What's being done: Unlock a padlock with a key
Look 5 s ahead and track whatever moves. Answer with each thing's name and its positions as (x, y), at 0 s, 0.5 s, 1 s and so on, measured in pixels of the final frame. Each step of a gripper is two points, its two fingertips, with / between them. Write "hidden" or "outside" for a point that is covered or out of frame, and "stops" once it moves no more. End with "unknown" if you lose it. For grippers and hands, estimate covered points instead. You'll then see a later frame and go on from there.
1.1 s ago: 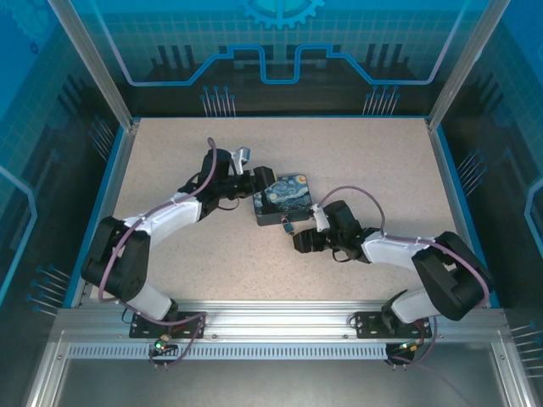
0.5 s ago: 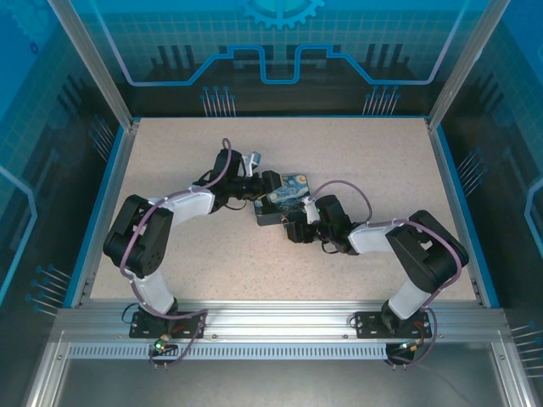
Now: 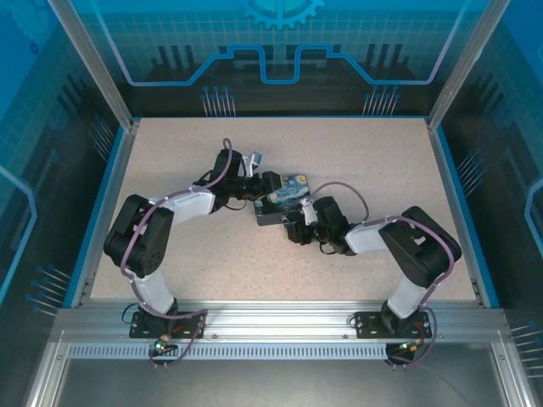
small blue padlock with key: (288, 226) (294, 225) (300, 223) (306, 221) (307, 219) (308, 217) (310, 215) (320, 206) (318, 231) (311, 242) (303, 253)
robot's left gripper: (269, 186)/(281, 182) (268, 189)/(280, 185) (273, 200)/(287, 197) (279, 198)/(294, 197) (286, 207)/(300, 205) (287, 206)/(301, 205) (289, 205)/(302, 204) (287, 204)/(301, 202) (265, 202)/(281, 199) (225, 200)/(248, 194) (207, 214)/(232, 206)
robot's right gripper: (288, 229)/(293, 227) (296, 225)/(297, 224) (307, 225)/(308, 225) (307, 223)/(308, 223) (308, 223)/(308, 223) (309, 220)/(309, 220) (308, 214)/(308, 214) (321, 206)/(321, 206) (319, 233)/(320, 233) (302, 262)/(303, 262) (296, 261)/(302, 263)

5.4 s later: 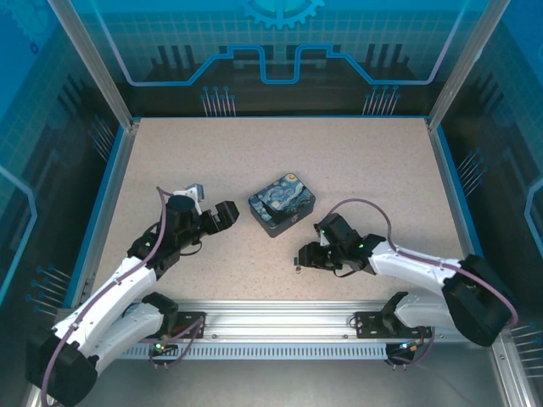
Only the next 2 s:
robot's left gripper: (205, 214)/(230, 205) (168, 205)/(199, 196) (157, 215)/(189, 211) (174, 199)/(203, 200) (173, 185)/(201, 185)
robot's right gripper: (301, 257)/(312, 260) (347, 206)/(377, 211) (366, 207)/(396, 212) (352, 197)/(380, 194) (352, 189)/(380, 186)

